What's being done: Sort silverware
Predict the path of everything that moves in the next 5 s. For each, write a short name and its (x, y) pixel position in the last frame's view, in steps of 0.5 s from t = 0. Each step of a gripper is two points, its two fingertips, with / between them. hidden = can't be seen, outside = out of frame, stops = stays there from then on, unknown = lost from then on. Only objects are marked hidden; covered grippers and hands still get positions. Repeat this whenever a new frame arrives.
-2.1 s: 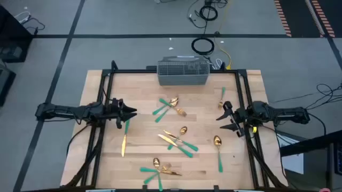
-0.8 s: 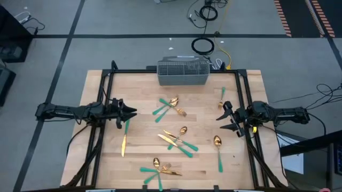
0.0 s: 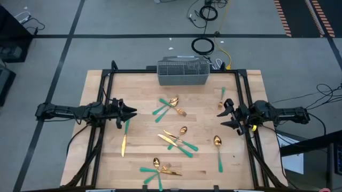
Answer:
gold fork with green handle: (173, 107) (173, 107) (173, 107) (173, 107) (173, 107) (173, 107) (173, 107) (173, 107) (173, 107) (173, 107) (174, 95)
robot's left gripper: (138, 111)/(138, 115) (137, 110)/(137, 114) (133, 97)/(134, 100) (131, 92)/(133, 95) (123, 107)/(128, 109) (136, 116)/(141, 117) (162, 100)/(164, 105) (176, 106)/(175, 111) (178, 107)/(177, 112) (179, 107)/(177, 112) (179, 110)/(179, 111)
robot's right gripper: (221, 122)/(218, 115) (225, 107)/(221, 103) (221, 100)/(219, 97) (226, 99)/(223, 95) (227, 98)/(225, 94) (215, 105)/(215, 102) (210, 108)/(212, 102) (216, 108)/(218, 102) stops

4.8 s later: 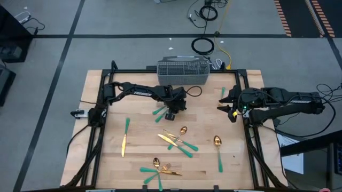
gold fork with green handle: (173, 107) (176, 76) (165, 54) (160, 56) (165, 60) (163, 67) hidden hidden (162, 74) stops
robot's left gripper: (178, 110)/(178, 112) (186, 108)/(186, 108) (168, 48)/(168, 48) (163, 51)/(163, 51) (167, 58)/(168, 59) (168, 64)/(171, 66) (165, 66)/(168, 69) (165, 67)/(167, 69) (158, 57)/(161, 60) (154, 88)/(155, 91) (164, 106)/(166, 108)
robot's right gripper: (216, 108)/(218, 102) (216, 107)/(218, 101) (216, 102)/(218, 96) stops

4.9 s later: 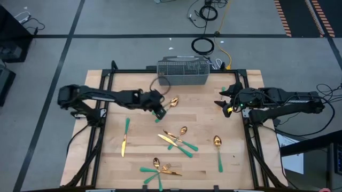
gold spoon with green handle: (166, 111) (166, 111) (166, 111) (170, 110) (173, 102) (171, 70) (173, 57) (175, 62) (174, 63) (175, 66) (178, 70)
robot's left gripper: (162, 106)/(164, 108) (168, 107)/(170, 109) (167, 108)/(169, 110) (169, 111)/(169, 111) (178, 102)/(178, 102) (175, 50)/(175, 50) (176, 56)/(176, 56) (177, 62)/(177, 62) (175, 64)/(175, 64) (175, 67)/(175, 67) (178, 69)/(180, 70)

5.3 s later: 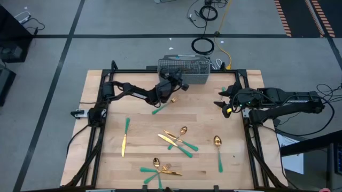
gold knife with green handle: (175, 146) (175, 146) (175, 146) (175, 146) (175, 146) (175, 146) (175, 146) (175, 146) (175, 146) (176, 145) (179, 134)
robot's left gripper: (179, 69)/(181, 70) (178, 68)/(181, 70) (146, 99)/(148, 101) (153, 128)/(153, 131) (166, 138)/(164, 140) (168, 136)/(166, 141) (168, 136)/(166, 141) (168, 136)/(166, 141) (170, 138)/(168, 144) (170, 139)/(169, 142) (167, 137)/(166, 139)
robot's right gripper: (213, 102)/(218, 94) (213, 102)/(217, 94) (207, 108)/(210, 100) (195, 125)/(197, 116) (196, 132)/(198, 123) stops

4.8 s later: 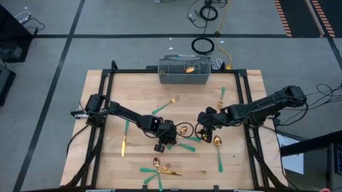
gold knife with green handle: (177, 143) (181, 121) (185, 99) (189, 83) (194, 76) (196, 71) (194, 67) (192, 63) (187, 57) (190, 56) (195, 57)
robot's left gripper: (169, 139)/(168, 141) (168, 132)/(167, 135) (168, 107)/(169, 110) (184, 81)/(186, 82) (188, 68)/(188, 67) (192, 75)/(192, 73) (189, 80)/(189, 78) (189, 65)/(191, 67) (187, 57)/(189, 58) (196, 62)/(199, 63) (197, 61)/(199, 62)
robot's right gripper: (196, 133)/(198, 124) (196, 130)/(198, 122) (201, 112)/(205, 103) (210, 103)/(214, 95) stops

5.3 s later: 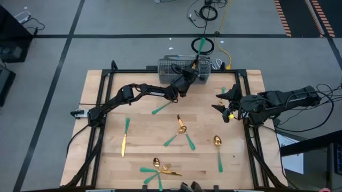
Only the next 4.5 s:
gold knife with green handle: (197, 57) (200, 59) (209, 69) (225, 89) (227, 91) stops
gold fork with green handle: (222, 98) (222, 98) (222, 98) (222, 98) (229, 105) stops
robot's left gripper: (196, 60)/(199, 61) (198, 61)/(200, 62) (197, 60)/(201, 62) (197, 60)/(201, 62) (203, 64)/(207, 67) (166, 60)/(171, 64) (149, 71)/(153, 75) (148, 76)/(151, 81) (146, 74)/(150, 79) (145, 74)/(148, 79)
robot's right gripper: (212, 105)/(215, 96) (212, 105)/(215, 96) (212, 105)/(215, 96) (212, 105)/(215, 96) (221, 102)/(228, 95) (233, 90)/(243, 89) (227, 91)/(235, 91) (224, 89)/(232, 91) (224, 88)/(230, 91) (225, 90)/(225, 91)

